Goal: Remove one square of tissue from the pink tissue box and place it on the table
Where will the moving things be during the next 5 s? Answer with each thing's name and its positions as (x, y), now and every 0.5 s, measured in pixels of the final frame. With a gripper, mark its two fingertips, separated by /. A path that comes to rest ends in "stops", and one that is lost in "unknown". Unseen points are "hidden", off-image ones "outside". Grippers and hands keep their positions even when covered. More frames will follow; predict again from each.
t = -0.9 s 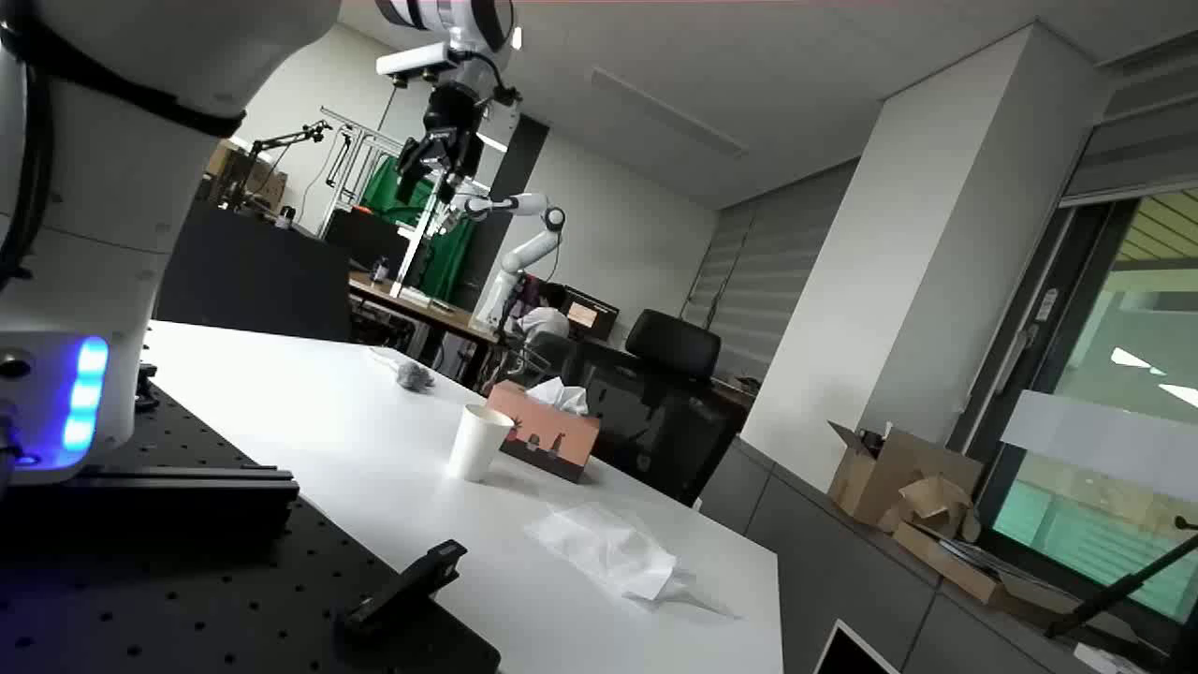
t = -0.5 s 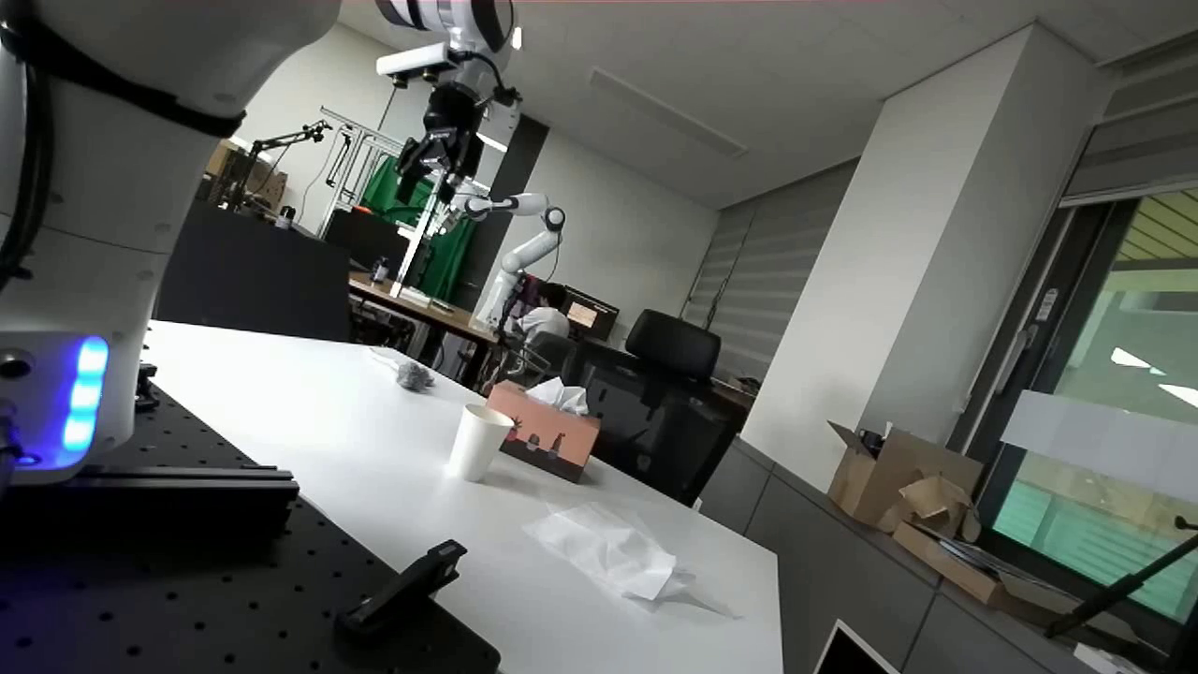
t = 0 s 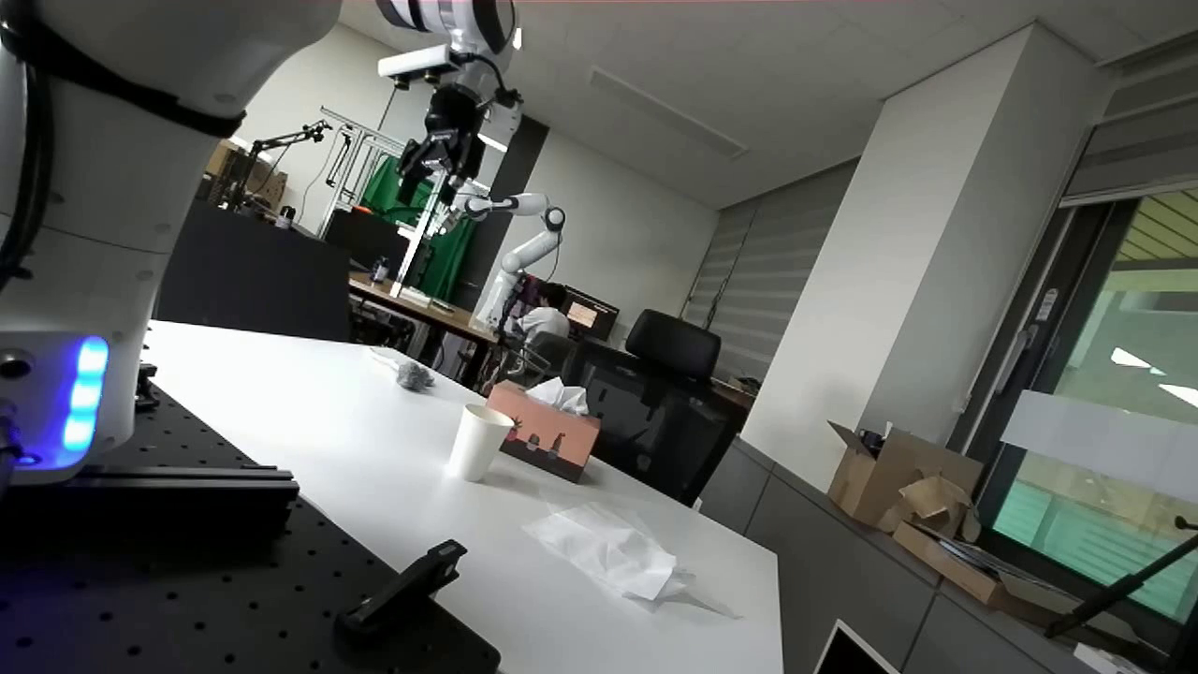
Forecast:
gripper: (446, 202)/(407, 203) (529, 269)/(482, 268) (571, 326)/(524, 320) (586, 331)/(540, 326) (587, 331)/(541, 326) (592, 334)/(547, 331) (616, 355)/(579, 355) (610, 363)/(589, 364) (601, 364)/(587, 366) (602, 364)/(587, 366) (560, 373)/(550, 376)

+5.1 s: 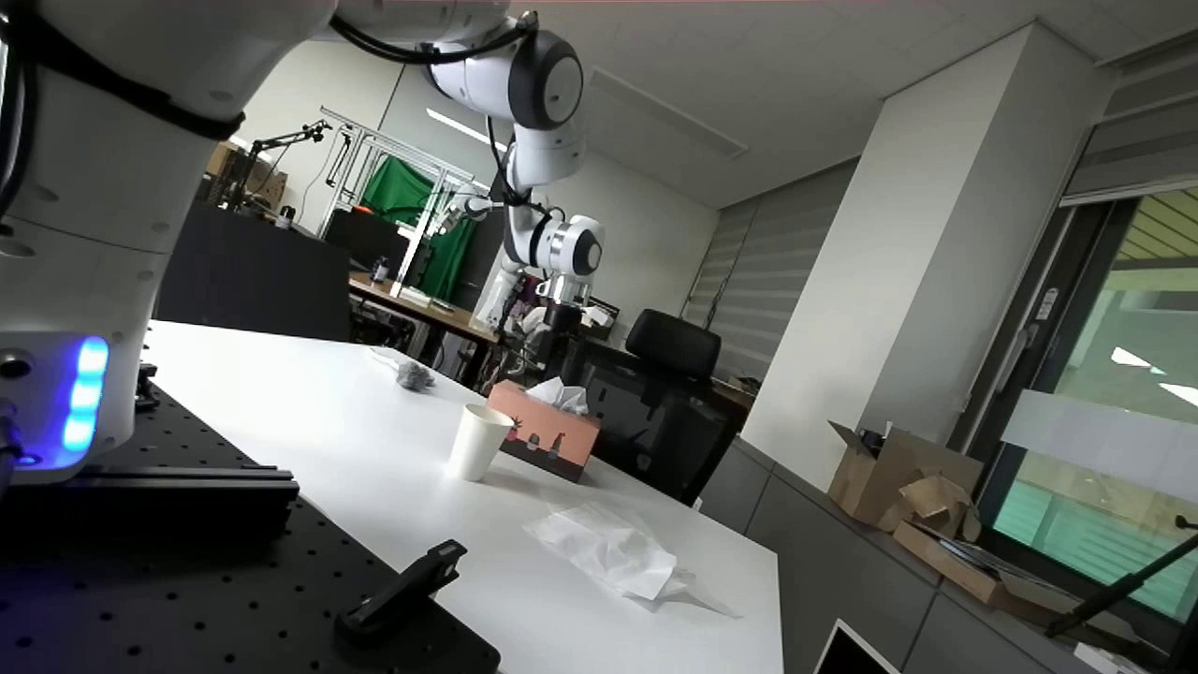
white tissue sheet: (556, 399) (558, 399) (558, 396) (558, 393) (564, 386) (593, 367) (648, 359) (682, 413) (664, 491) (621, 524) (618, 539)
gripper: (552, 375)/(542, 378) (533, 390)/(527, 393) (535, 390)/(534, 391) (537, 382)/(537, 382) (559, 357)/(558, 357) (606, 322)/(606, 322) (664, 296)/(664, 296) (699, 344)/(699, 344) (660, 448)/(660, 448) (617, 468)/(617, 468) (616, 452)/(614, 450)

